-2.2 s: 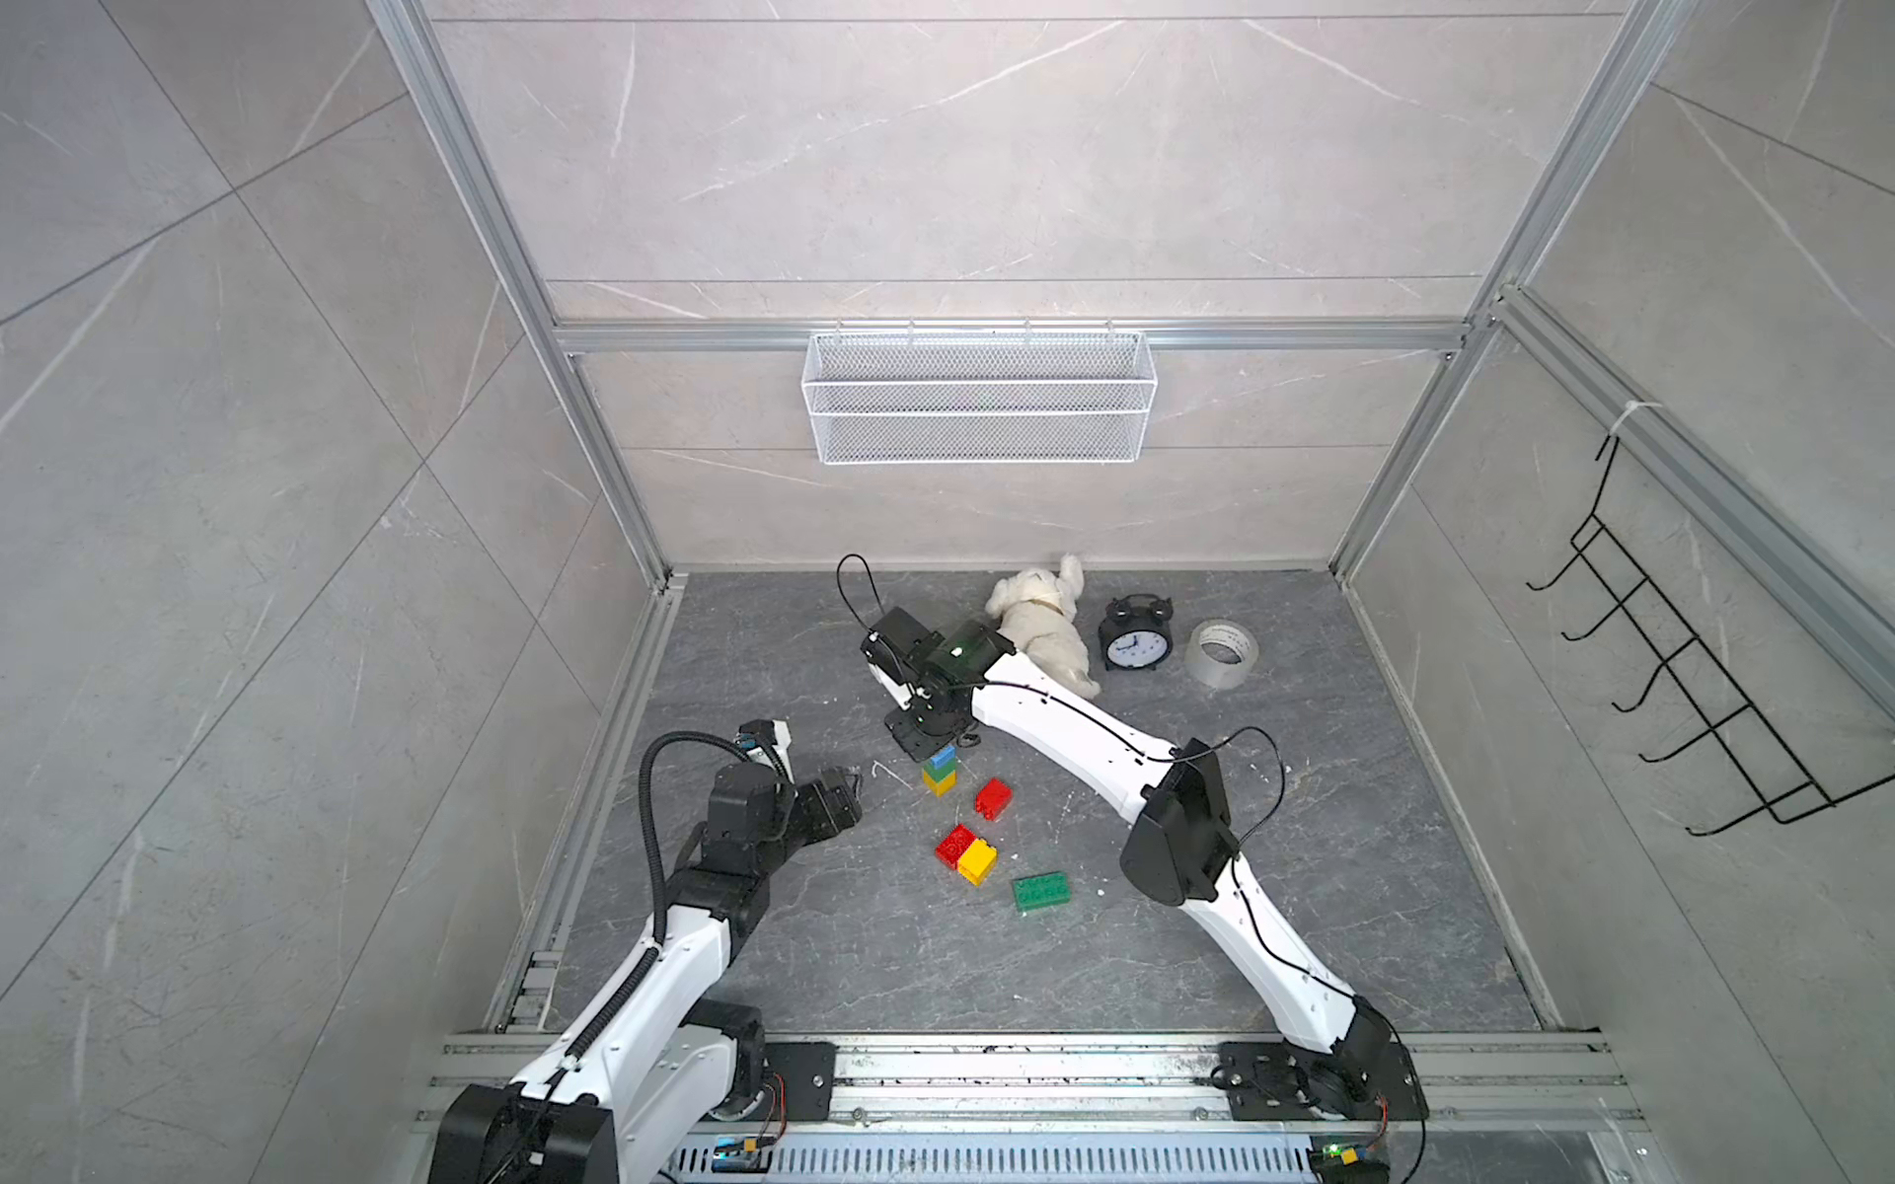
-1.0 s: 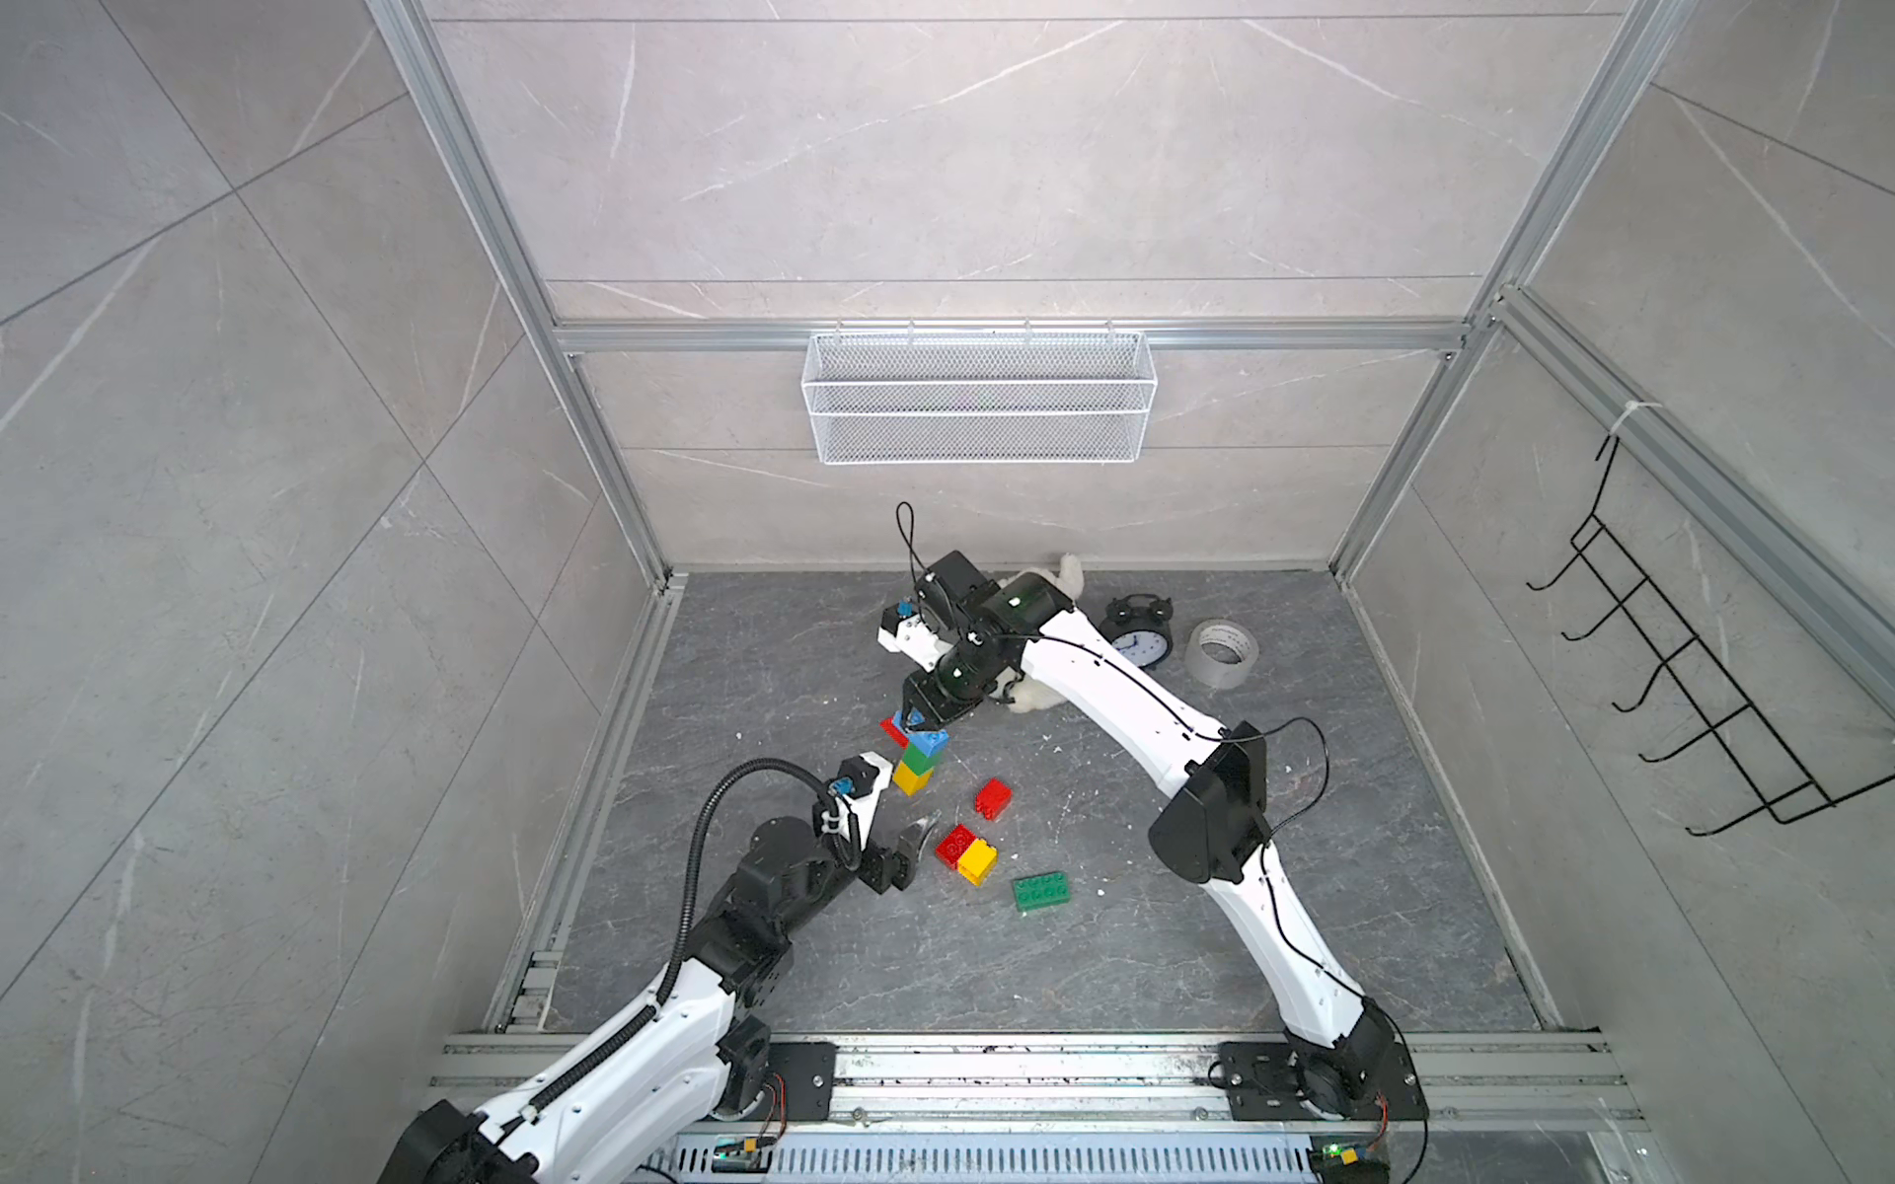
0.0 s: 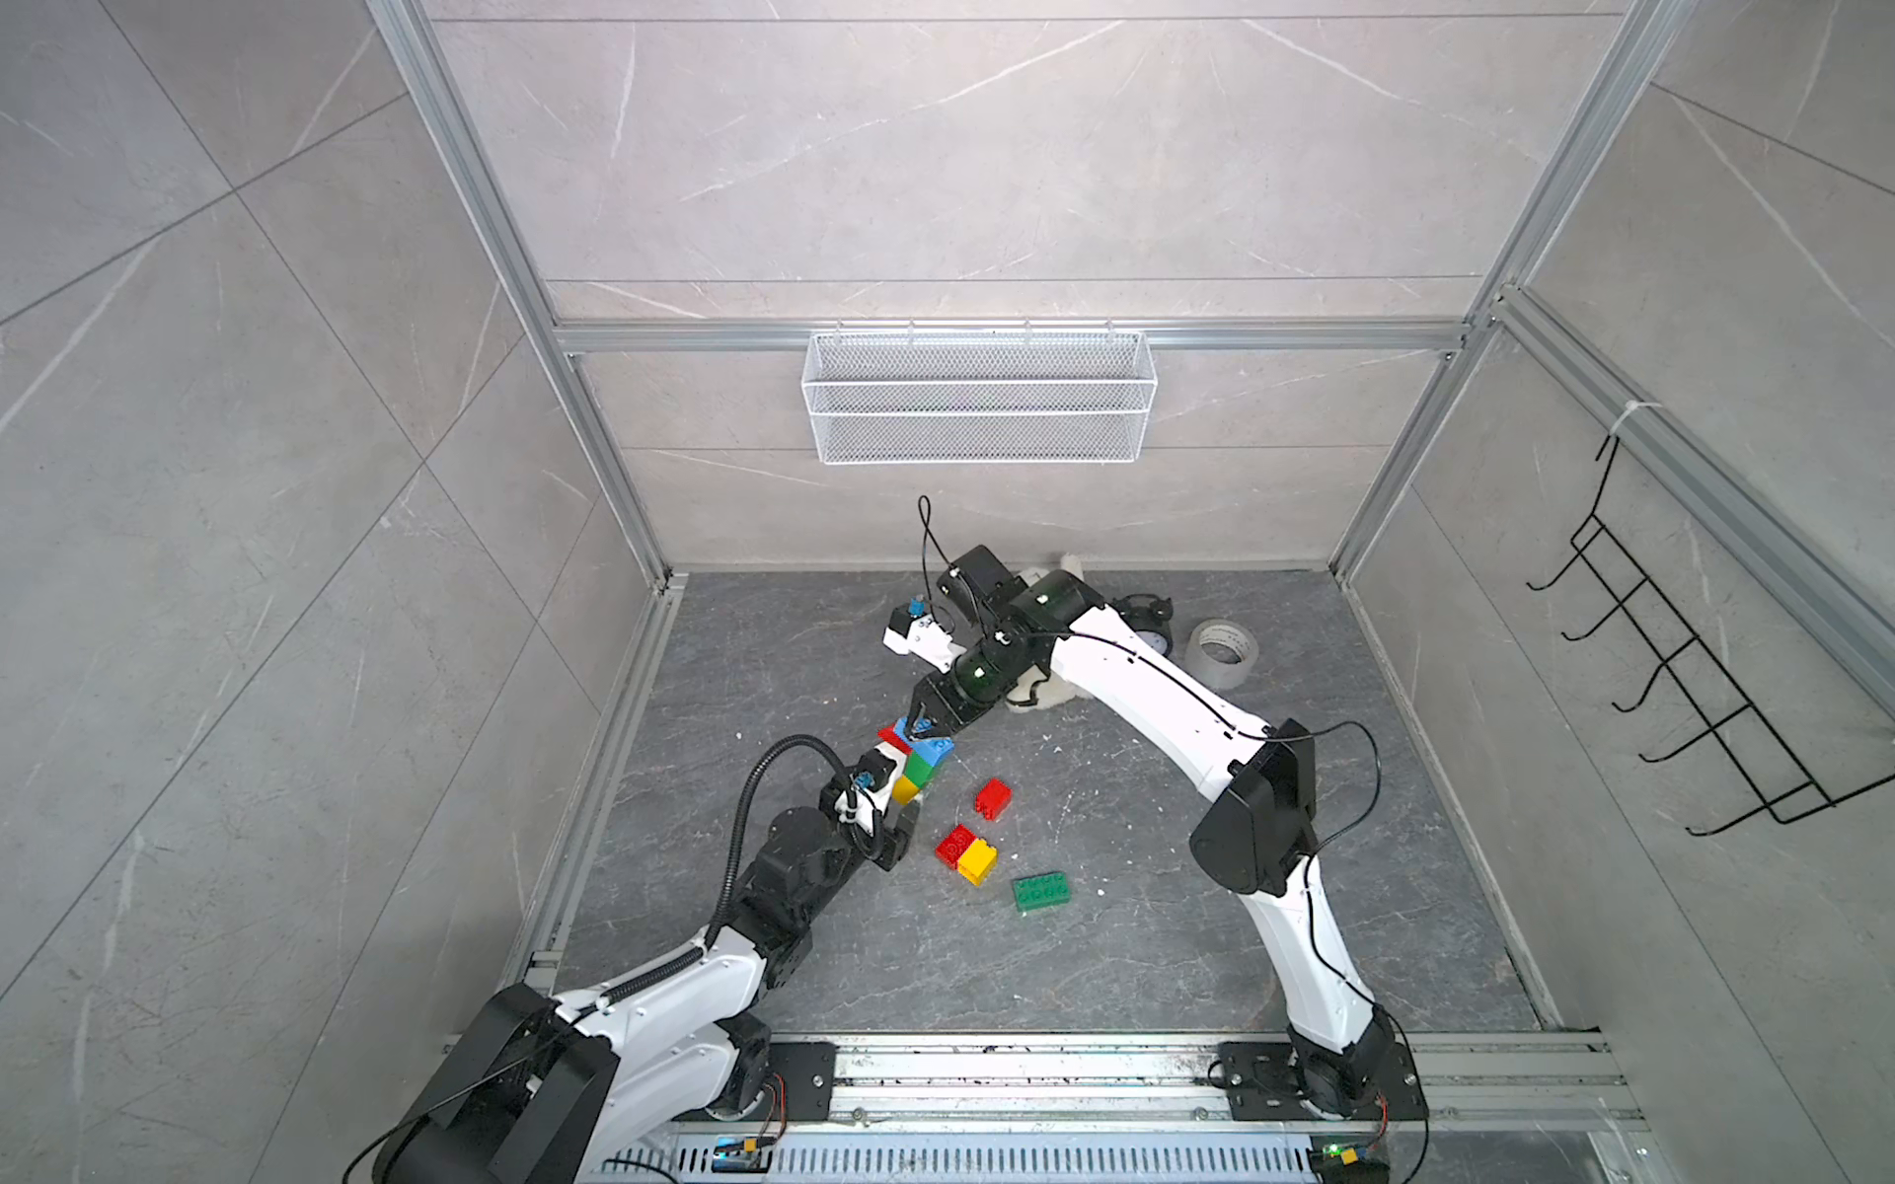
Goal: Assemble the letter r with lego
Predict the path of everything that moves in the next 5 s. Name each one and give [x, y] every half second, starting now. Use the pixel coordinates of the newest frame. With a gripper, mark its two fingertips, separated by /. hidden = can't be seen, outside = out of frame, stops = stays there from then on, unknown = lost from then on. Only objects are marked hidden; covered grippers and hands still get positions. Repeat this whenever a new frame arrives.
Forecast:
multicolour lego assembly: [918, 755] [911, 756] [909, 757] [909, 772] [909, 783] [903, 783] [899, 788] [892, 787] [881, 770] [876, 737] [882, 764]
robot's left gripper: [892, 760]/[930, 787] [905, 759]/[931, 778] [911, 762]/[933, 778] [909, 774]/[929, 790] [907, 796]/[927, 812] [897, 795]/[918, 809] [897, 799]/[917, 814] [893, 805]/[913, 821] [886, 785]/[908, 800] [866, 746]/[892, 757] [881, 731]/[907, 735]
robot's right gripper: [910, 735]/[925, 725] [907, 736]/[921, 726] [905, 739]/[919, 729] [903, 754]/[917, 743] [904, 774]/[918, 763] [893, 773]/[907, 763] [895, 778]/[908, 769] [893, 785]/[905, 777] [888, 804]/[932, 781] [916, 764]/[953, 742] [981, 746]/[1018, 716]

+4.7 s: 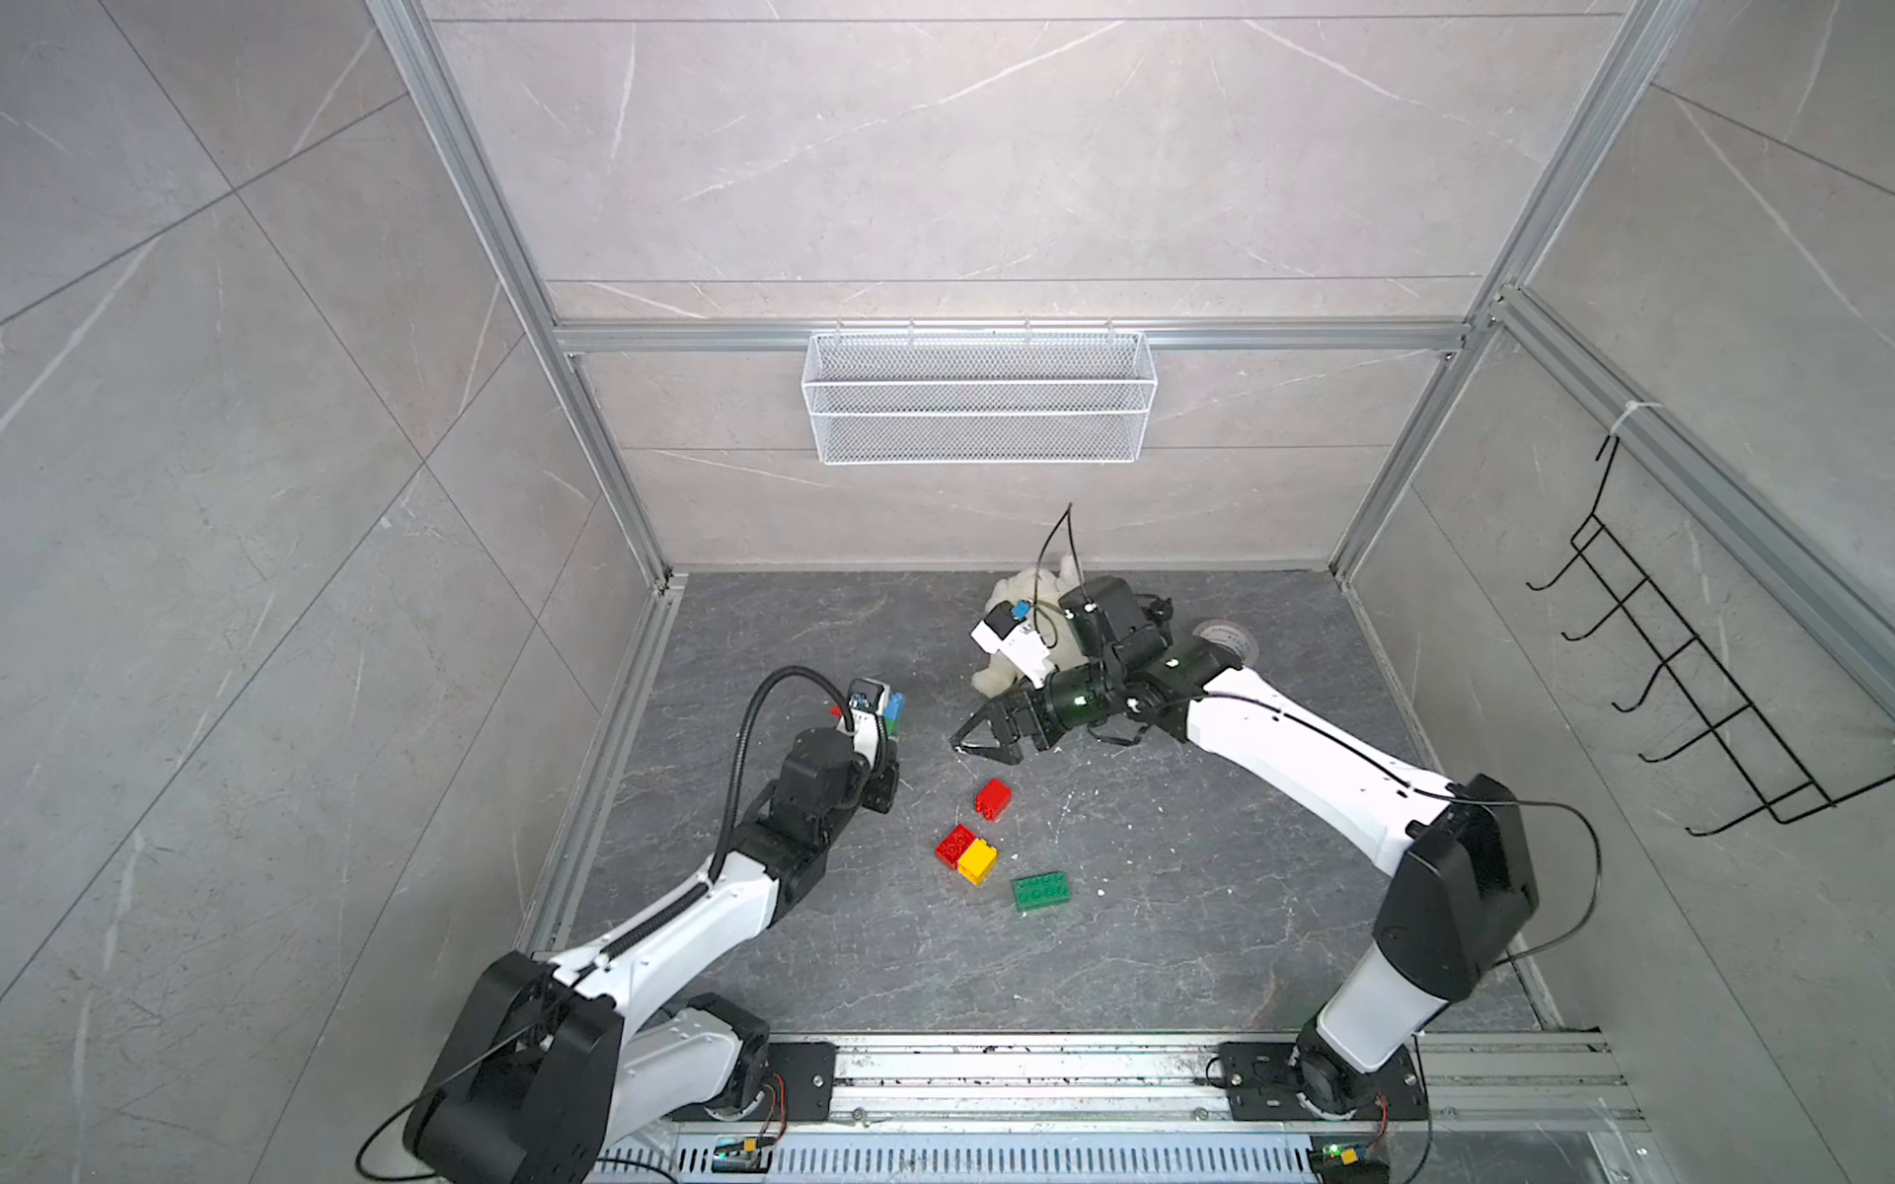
multicolour lego assembly: [876, 719] [882, 776] [882, 805] [882, 805] [882, 805] [882, 805] [882, 805] [882, 805] [882, 805] hidden hidden
robot's left gripper: [870, 729]/[896, 738] [886, 752]/[912, 755] [886, 760]/[917, 762] [834, 639]/[910, 651] [778, 681]/[860, 689] [811, 735]/[866, 737] [828, 807]/[872, 801] [835, 812]/[879, 806] [846, 798]/[890, 792] [850, 782]/[894, 776] [895, 745]/[943, 755]
robot's right gripper: [953, 745]/[988, 717] [986, 757]/[1024, 728] [990, 761]/[1027, 731] [1033, 654]/[1040, 644] [1086, 633]/[1087, 629] [1007, 760]/[1013, 758] [970, 840]/[1011, 819] [953, 803]/[999, 779] [970, 787]/[1012, 764] [975, 809]/[1003, 791] [995, 766]/[1019, 757]

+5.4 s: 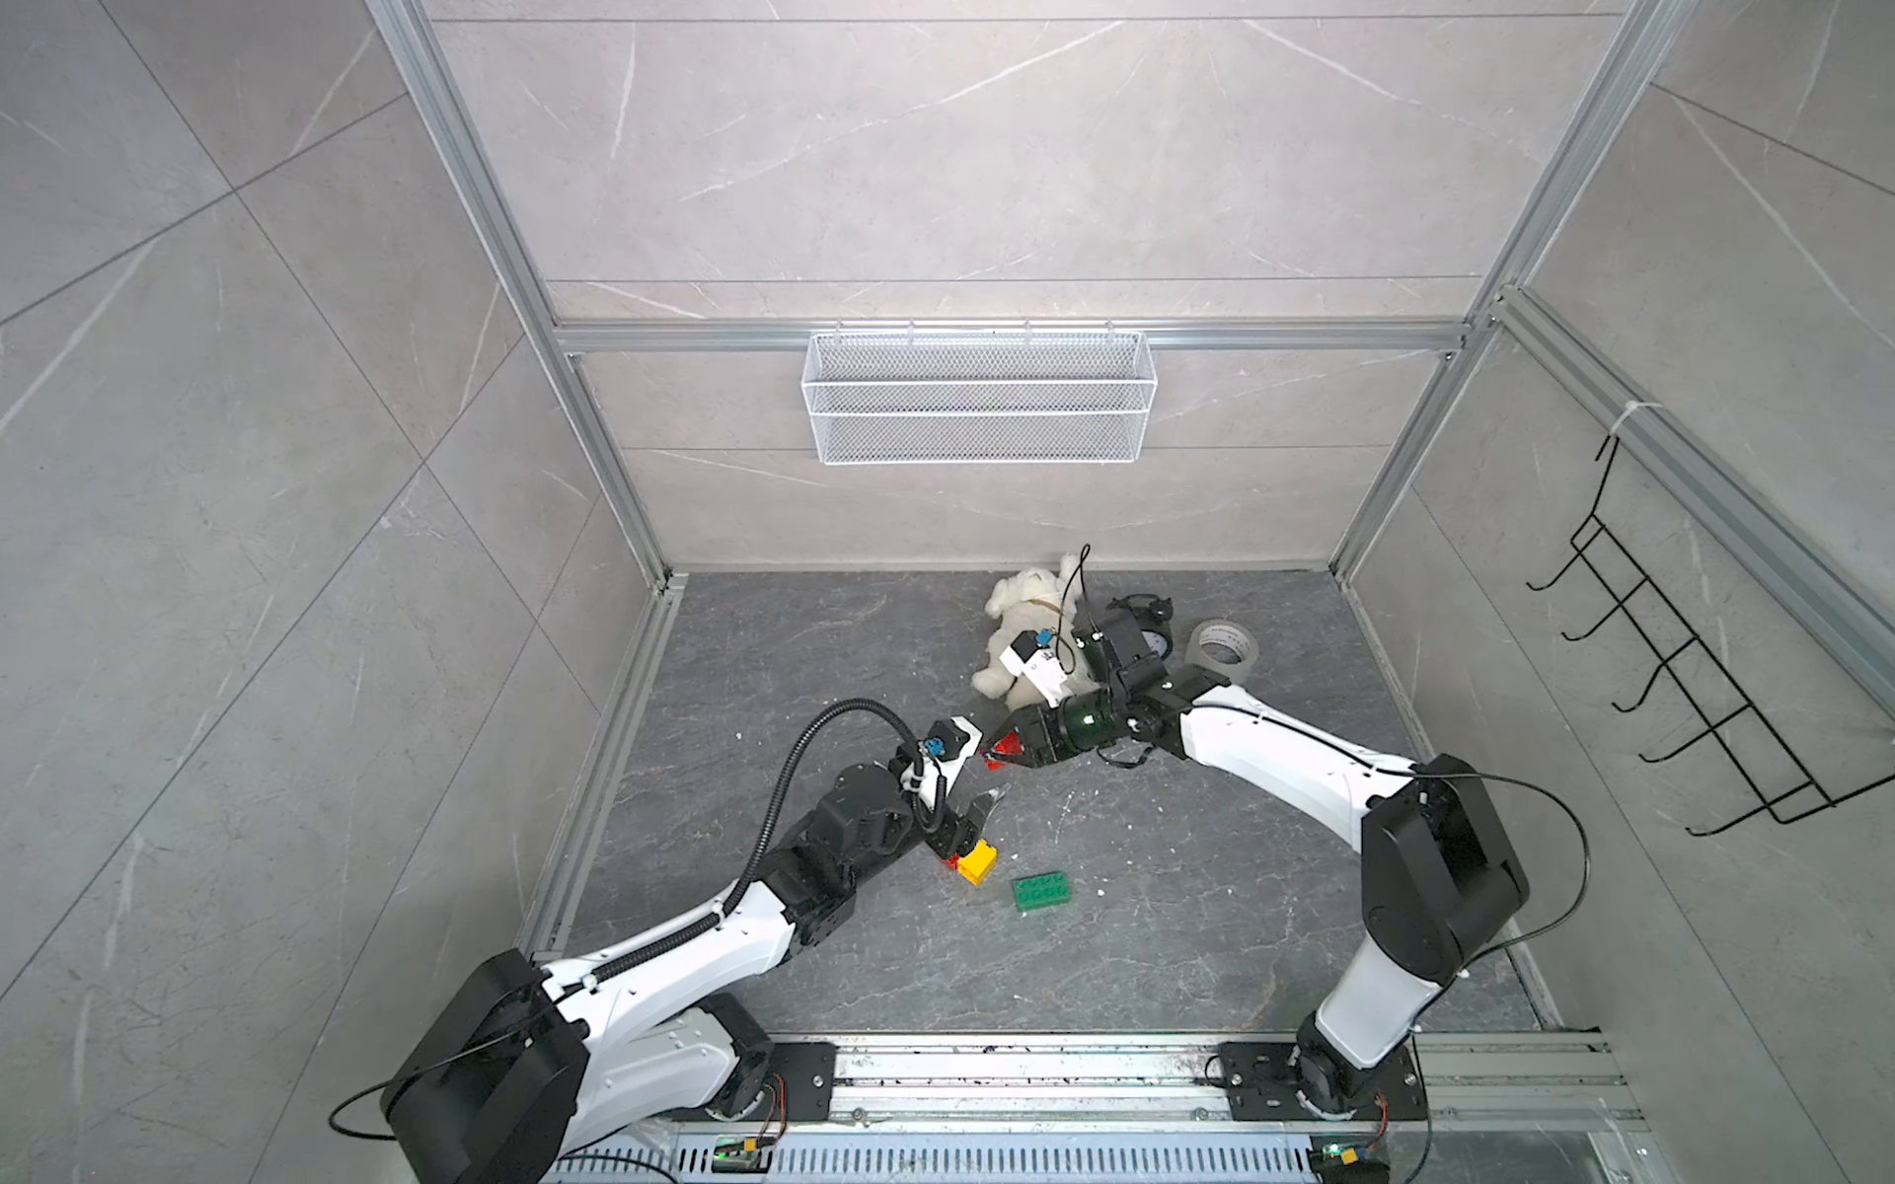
red lego brick: [1007, 749] [1007, 756] [1000, 764] [999, 771] [1001, 780] [1003, 789] [998, 796] [998, 796] [998, 796] hidden hidden
robot's left gripper: [961, 746]/[1006, 787] [977, 747]/[1009, 780] [975, 740]/[1007, 773] [987, 757]/[1006, 779] [996, 749]/[1014, 769] [1000, 777]/[1018, 793] [970, 774]/[1027, 811] [889, 766]/[962, 785] [887, 815]/[953, 825] [886, 828]/[951, 837] [893, 850]/[939, 854]
robot's right gripper: [986, 751]/[1003, 746] [986, 761]/[999, 755] [981, 765]/[993, 760] [982, 770]/[993, 765] [1020, 725]/[1037, 723] [1072, 764]/[1101, 761] [1043, 796]/[1072, 784] [993, 863]/[1018, 846] [976, 858]/[1004, 840] [959, 871]/[987, 848] [957, 881]/[987, 857]

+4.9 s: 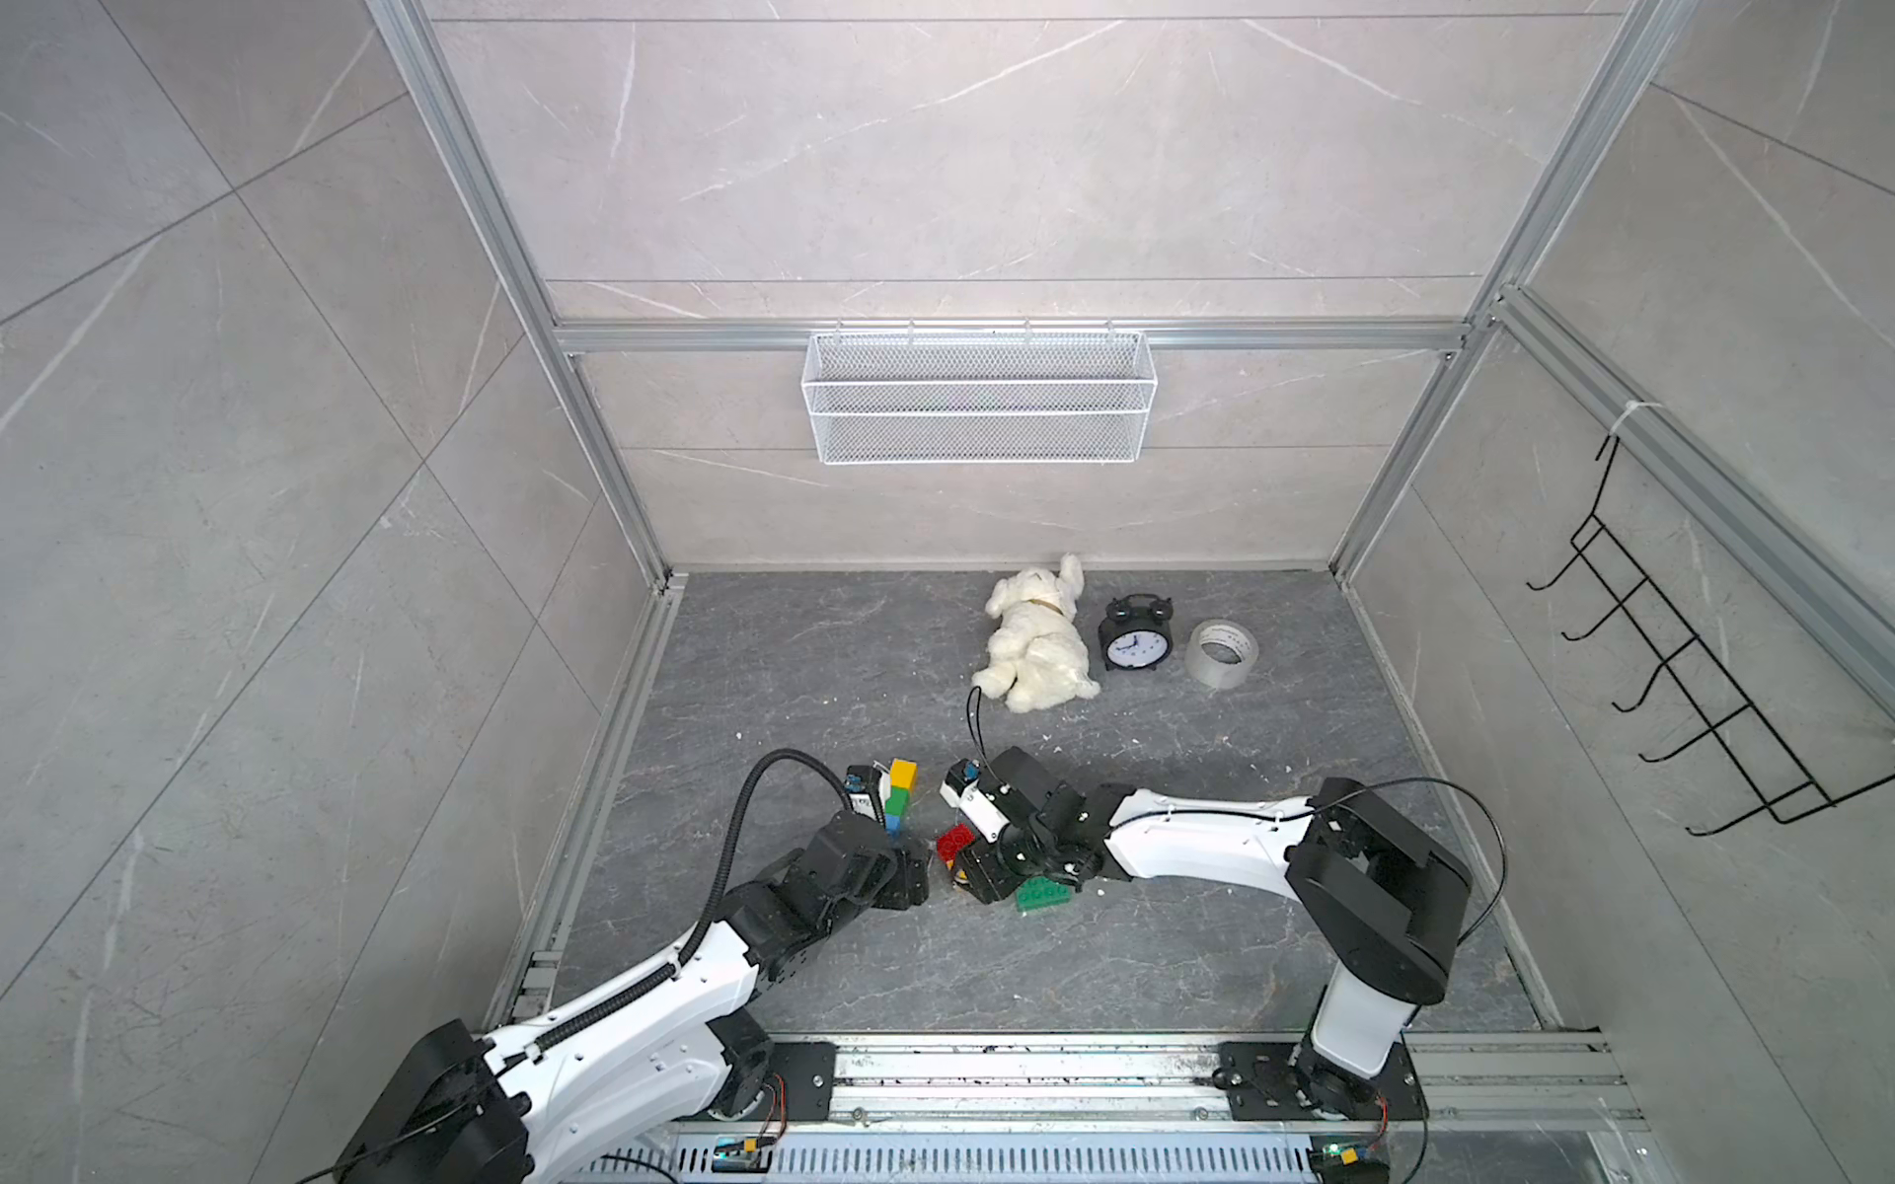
robot's left gripper: [881, 846]/[934, 850] [929, 867]/[947, 868] [959, 878]/[961, 877] [958, 887]/[959, 887] [945, 892]/[947, 892] [951, 879]/[952, 879] [960, 865]/[961, 865] [962, 872]/[963, 872] [939, 906]/[940, 906] [924, 904]/[925, 904] [919, 904]/[921, 903]
robot's right gripper: [952, 879]/[982, 855] [973, 862]/[1004, 844] [977, 856]/[1003, 844] [978, 858]/[1003, 847] [975, 859]/[999, 848] [977, 857]/[1001, 846] [977, 859]/[1001, 847] [980, 852]/[1008, 840] [977, 850]/[1008, 837] [955, 873]/[987, 856] [954, 880]/[988, 857]

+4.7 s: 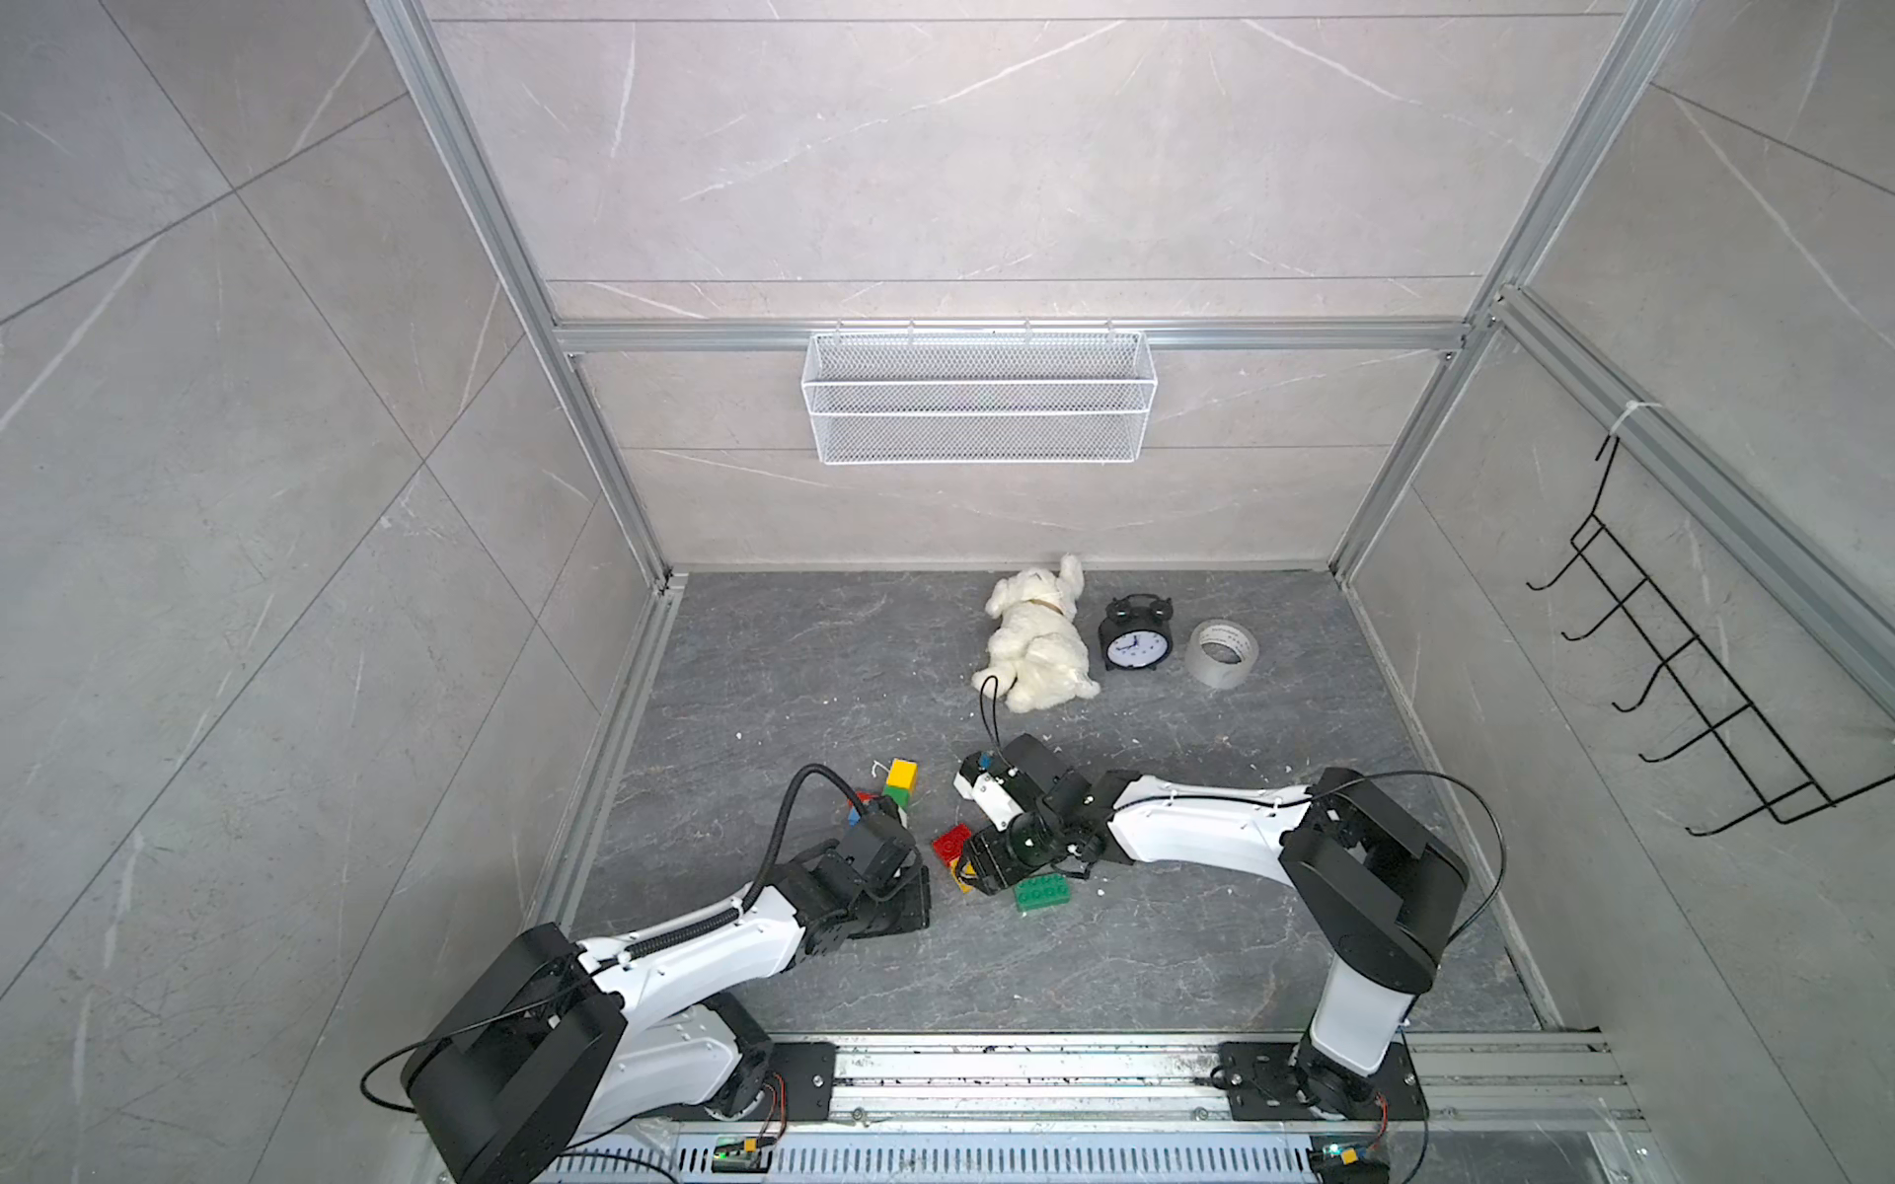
yellow lego brick: [968, 873] [968, 873] [977, 852] [986, 830] [994, 821] [998, 826] [998, 827] [998, 829] [986, 783] [972, 769] [980, 767]
robot's left gripper: [922, 903]/[923, 903] [917, 901]/[918, 901] [912, 838]/[936, 830] [966, 788]/[981, 781] [984, 815]/[997, 809] [995, 829]/[1008, 822] [1000, 833]/[1010, 829] [995, 829]/[1006, 827] [969, 775]/[989, 788] stops
robot's right gripper: [957, 876]/[991, 856] [959, 876]/[987, 857] [969, 853]/[993, 832] [981, 836]/[1000, 807] [987, 838]/[1005, 807] [993, 842]/[1011, 811] [991, 839]/[1008, 808] [1006, 811]/[1036, 767] [988, 761]/[1017, 747] [980, 777]/[1012, 769] [973, 755]/[1002, 751]

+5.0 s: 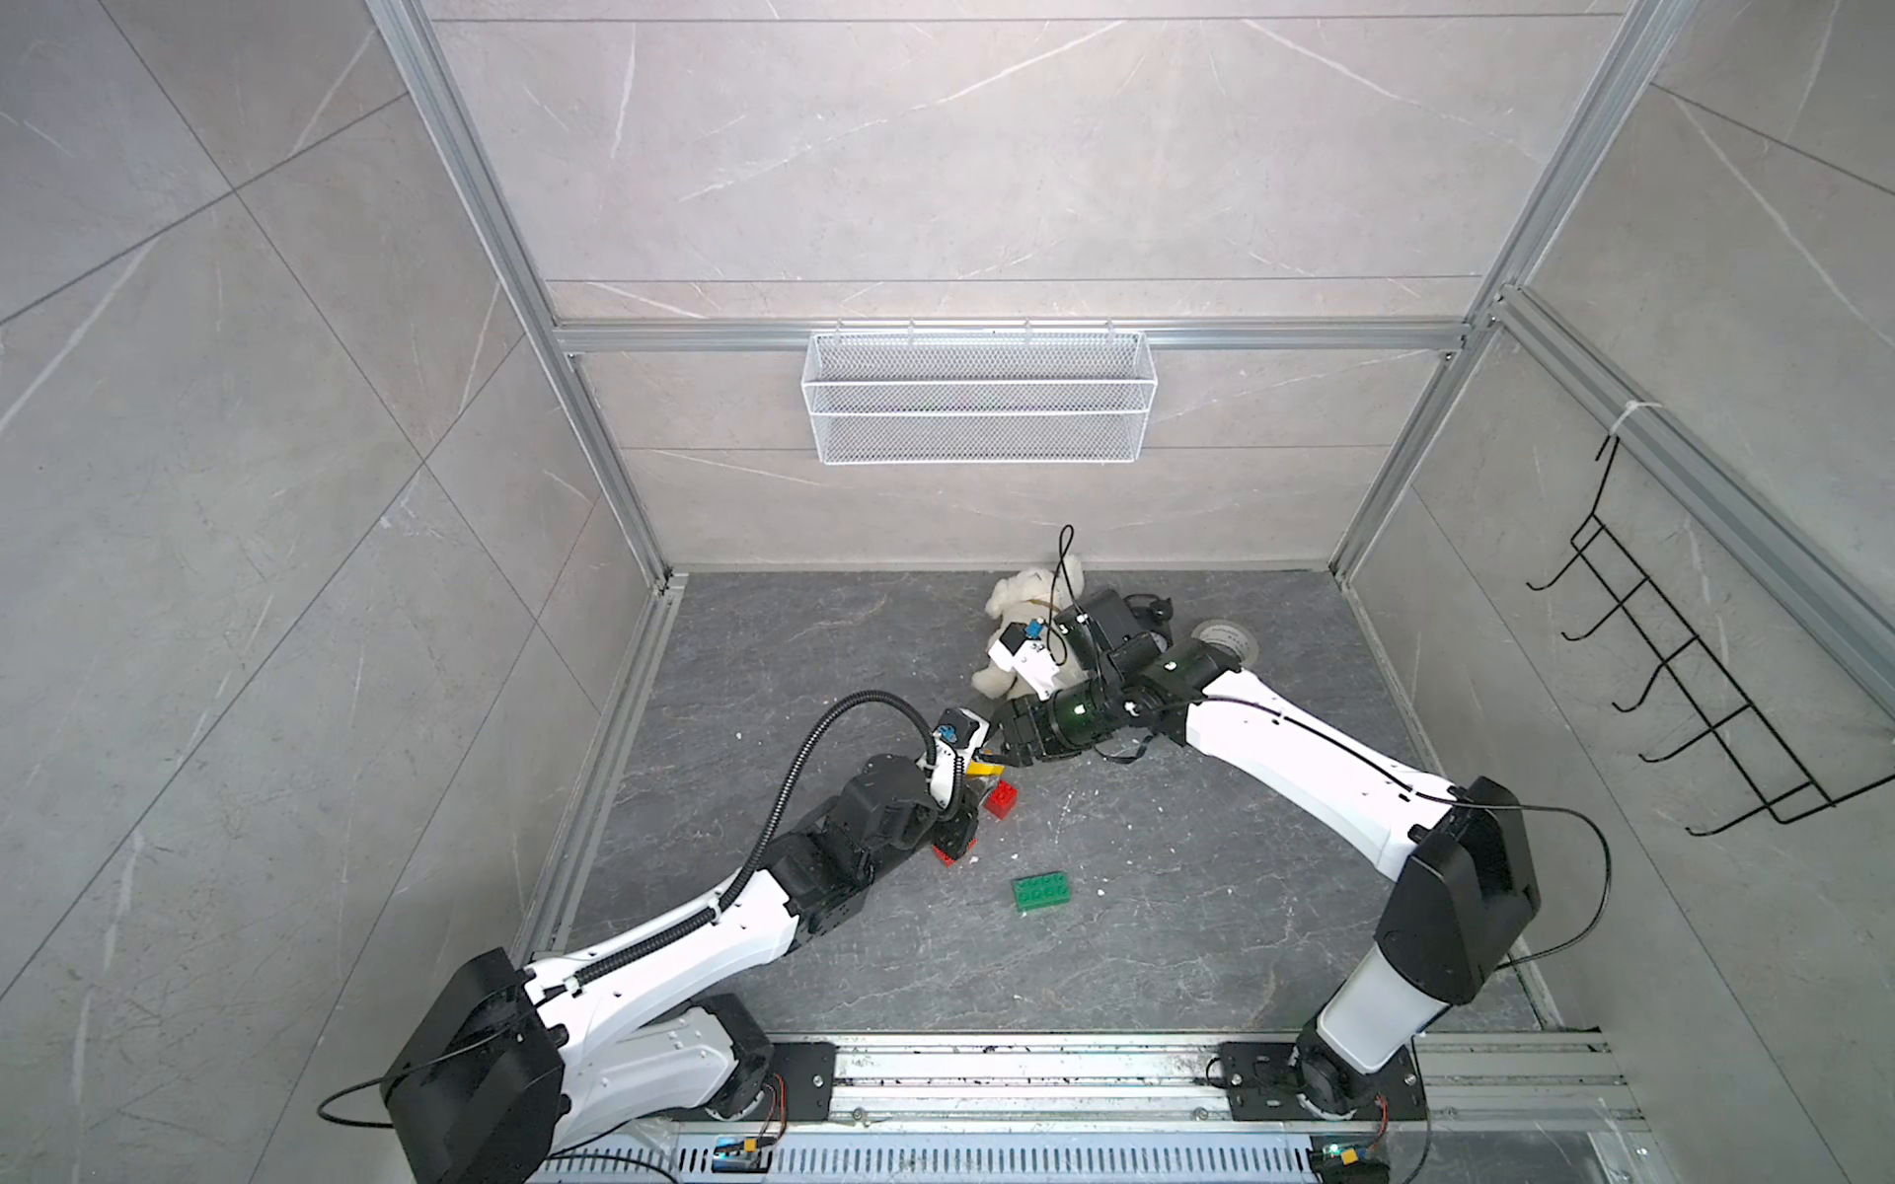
robot's left gripper: [973, 764]/[994, 779] [973, 763]/[995, 779] [975, 764]/[997, 779] [972, 762]/[1000, 782] [920, 747]/[989, 783] [828, 774]/[897, 769] [840, 785]/[907, 775] stops

